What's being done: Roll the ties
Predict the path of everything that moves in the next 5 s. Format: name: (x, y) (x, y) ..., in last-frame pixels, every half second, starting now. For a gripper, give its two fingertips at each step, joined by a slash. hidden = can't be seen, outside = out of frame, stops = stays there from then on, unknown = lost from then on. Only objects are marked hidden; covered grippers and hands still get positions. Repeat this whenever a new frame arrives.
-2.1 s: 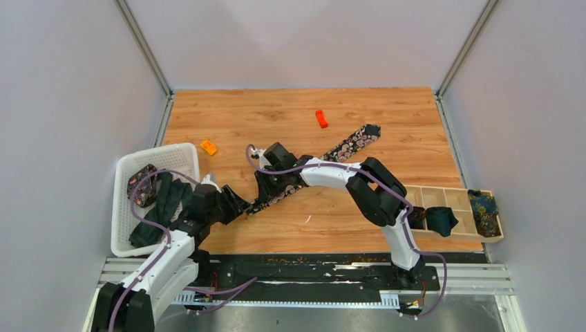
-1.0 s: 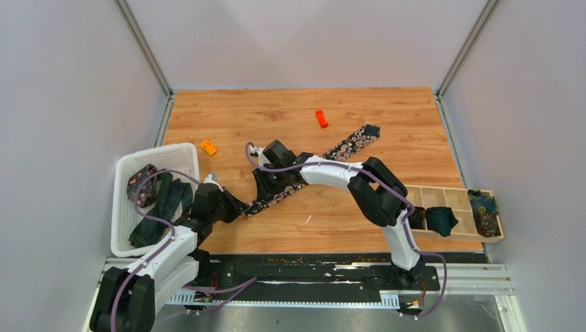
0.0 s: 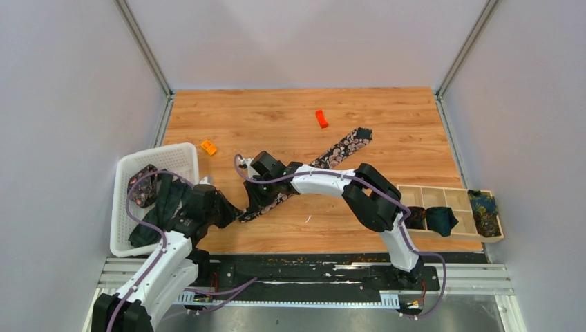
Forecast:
robot's left gripper: (241, 212)/(241, 212) (240, 211)/(240, 211) (240, 209)/(240, 209) (242, 208)/(242, 208) (247, 204)/(247, 204) (252, 203)/(252, 203) (254, 200)/(254, 200) (251, 200)/(258, 196) (246, 194)/(259, 187) (229, 198)/(243, 191) (227, 210)/(241, 203)
robot's right gripper: (252, 210)/(253, 209) (249, 212)/(251, 210) (247, 212)/(248, 211) (247, 212)/(248, 211) (250, 209)/(251, 208) (256, 207)/(258, 206) (261, 200)/(263, 198) (268, 200)/(271, 199) (270, 199)/(272, 198) (254, 190)/(258, 188) (252, 196)/(256, 194)

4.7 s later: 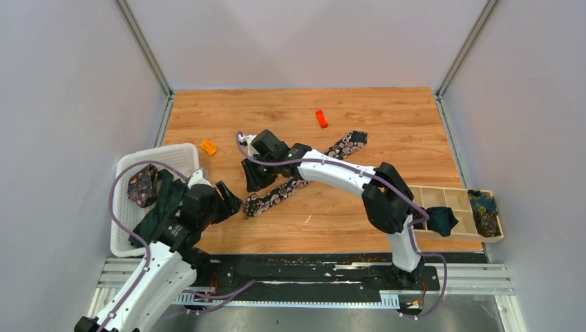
robot's left gripper: (227, 208)/(241, 200) (227, 212)/(241, 205) (232, 211)/(245, 205) (239, 209)/(250, 203) (243, 209)/(253, 203) (251, 204)/(253, 203) (248, 206)/(248, 206) stops
robot's right gripper: (249, 190)/(253, 187) (255, 197)/(258, 195) (261, 202)/(263, 200) (261, 202)/(263, 200) (261, 202)/(263, 200) (262, 201)/(265, 200) (261, 199)/(265, 197) (254, 207)/(257, 205) (255, 211)/(257, 210) (253, 212)/(255, 211) (249, 213)/(251, 212)

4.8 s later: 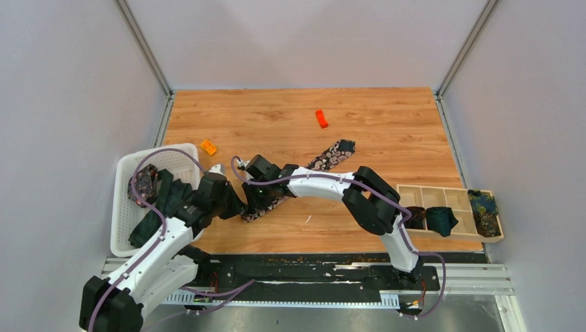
robot's left gripper: (245, 207)/(245, 207) (245, 209)/(245, 209) (248, 208)/(248, 208) (251, 205)/(252, 204) (248, 203)/(258, 200) (242, 198)/(259, 192) (226, 196)/(244, 189) (228, 209)/(244, 203) (230, 210)/(245, 203) (231, 212)/(245, 206) (237, 214)/(249, 208)
robot's right gripper: (250, 213)/(252, 212) (249, 214)/(251, 213) (254, 214)/(256, 213) (261, 208)/(264, 206) (263, 209)/(267, 207) (261, 205)/(265, 202) (248, 194)/(252, 191) (247, 199)/(250, 197) (250, 202)/(253, 200) (253, 204)/(256, 202) (257, 204)/(260, 203)

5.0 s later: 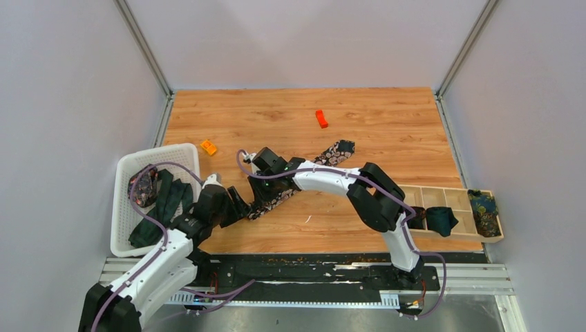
dark floral tie: (299, 181) (300, 180) (301, 180) (300, 181) (297, 186) (295, 188) (292, 190) (290, 191) stops
robot's left gripper: (237, 214)/(250, 208) (241, 212)/(253, 205) (249, 207)/(254, 204) (250, 206)/(253, 204) (244, 211)/(247, 209) (241, 213)/(244, 211) (240, 213)/(243, 212) (238, 213)/(241, 211) stops
robot's right gripper: (257, 204)/(260, 202) (260, 203)/(262, 202) (260, 203)/(262, 202) (261, 203)/(265, 200) (256, 205)/(259, 203) (254, 212)/(256, 210) (251, 216)/(254, 215) (248, 214)/(250, 212) (241, 219)/(244, 217) stops

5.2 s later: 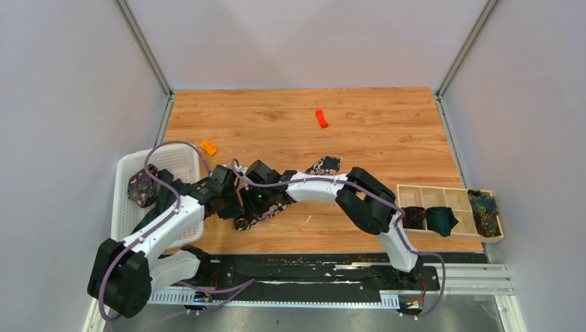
robot's left gripper: (238, 213)/(241, 212) (245, 207)/(248, 206) (243, 204)/(246, 203) (248, 203)/(251, 203) (251, 202)/(262, 203) (247, 197)/(268, 198) (225, 195)/(248, 192) (212, 200)/(235, 196) (212, 201)/(235, 197) (221, 203)/(242, 200) (235, 205)/(252, 202)
robot's right gripper: (246, 220)/(248, 219) (257, 212)/(260, 210) (279, 201)/(282, 200) (287, 198)/(291, 197) (294, 196)/(298, 195) (294, 196)/(298, 195) (269, 197)/(278, 194) (251, 205)/(261, 201) (255, 205)/(260, 203) (261, 207)/(266, 205) (263, 206)/(268, 205)

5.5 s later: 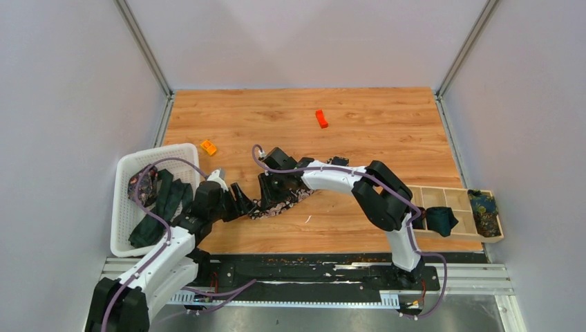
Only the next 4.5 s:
robot's left gripper: (242, 209)/(254, 204) (248, 210)/(257, 205) (254, 207)/(256, 206) (248, 207)/(251, 206) (246, 207)/(249, 206) (242, 205)/(245, 204) (236, 206)/(239, 205) (235, 204)/(239, 203) stops
robot's right gripper: (263, 206)/(268, 205) (263, 206)/(268, 205) (264, 205)/(272, 203) (285, 187)/(293, 186) (295, 188)/(302, 188) (279, 190)/(286, 188) (258, 207)/(263, 206) (261, 206)/(265, 205) (300, 178)/(304, 178) (317, 174)/(322, 174)

